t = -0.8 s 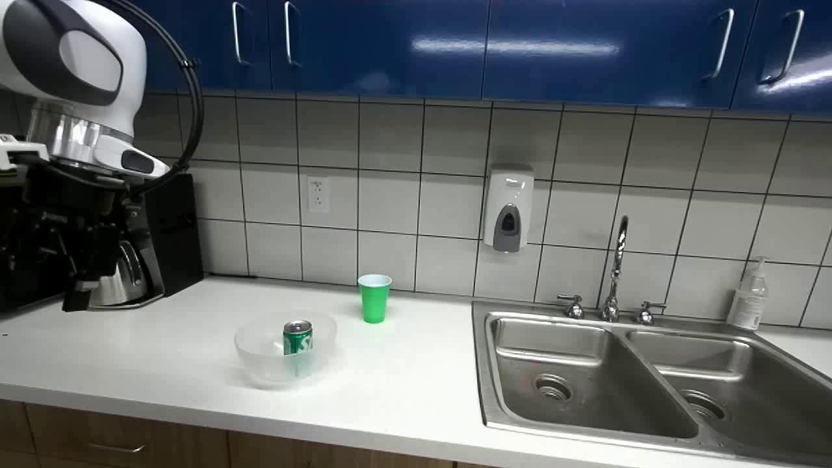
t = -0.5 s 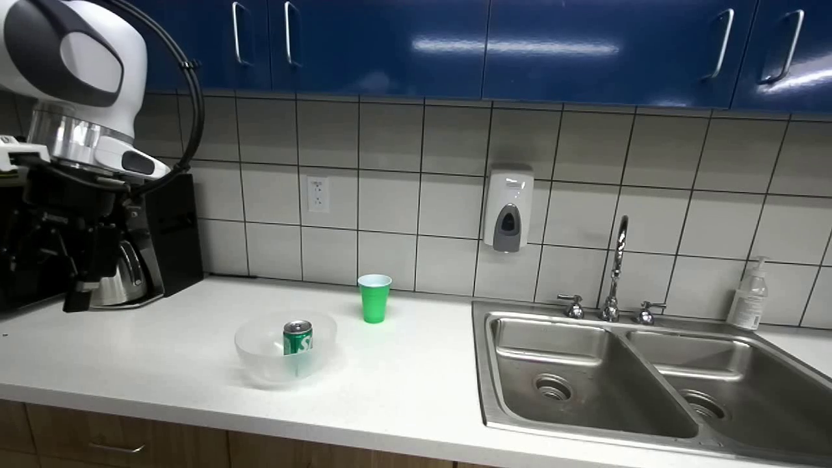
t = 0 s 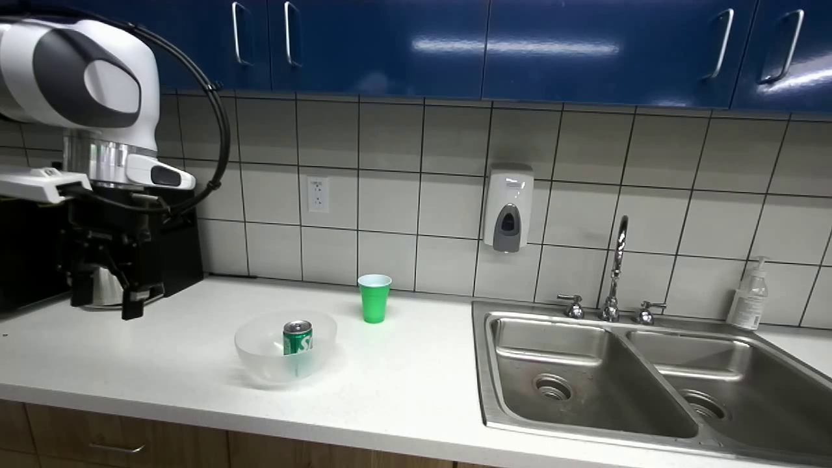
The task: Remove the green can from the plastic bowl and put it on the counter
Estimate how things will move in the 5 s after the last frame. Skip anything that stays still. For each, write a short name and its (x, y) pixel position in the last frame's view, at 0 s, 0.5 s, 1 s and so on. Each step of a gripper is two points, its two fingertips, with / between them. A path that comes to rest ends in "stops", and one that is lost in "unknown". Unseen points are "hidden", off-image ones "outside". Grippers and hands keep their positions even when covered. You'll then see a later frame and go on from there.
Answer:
gripper: (136, 316)/(86, 305) (200, 324)/(158, 317) (243, 335)/(210, 326) (278, 336)/(250, 324) (292, 342)/(267, 329) (296, 336)/(272, 324) (301, 339)/(277, 327) (308, 339)/(284, 328) (307, 339)/(284, 328) (303, 341)/(287, 333) (295, 335)/(279, 327)

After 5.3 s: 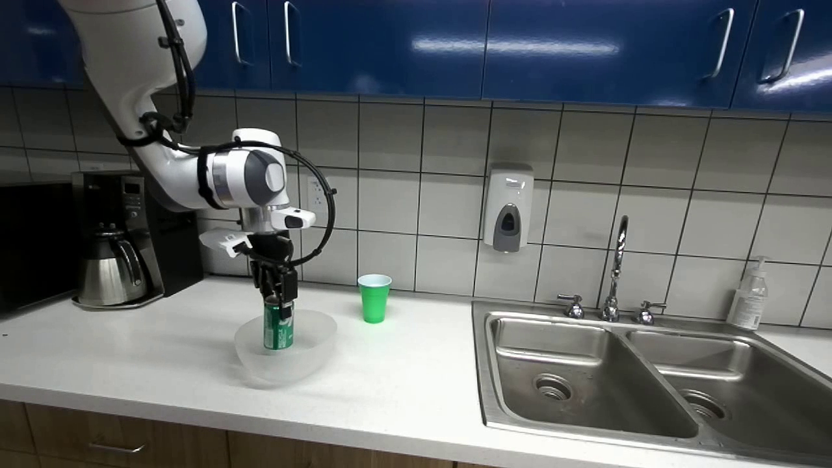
green soda can: (278, 322) (295, 302) (325, 305) (358, 319) (391, 333) (396, 347) (397, 360) (398, 373) stops
gripper: (286, 318)/(271, 311) (299, 293)/(283, 288) (342, 287)/(325, 284) (382, 295)/(365, 292) (402, 325)/(384, 319) (404, 353)/(386, 344) (405, 366)/(387, 355) (407, 369)/(388, 358) (411, 373)/(387, 359) (412, 371)/(383, 357) (406, 351)/(376, 341)

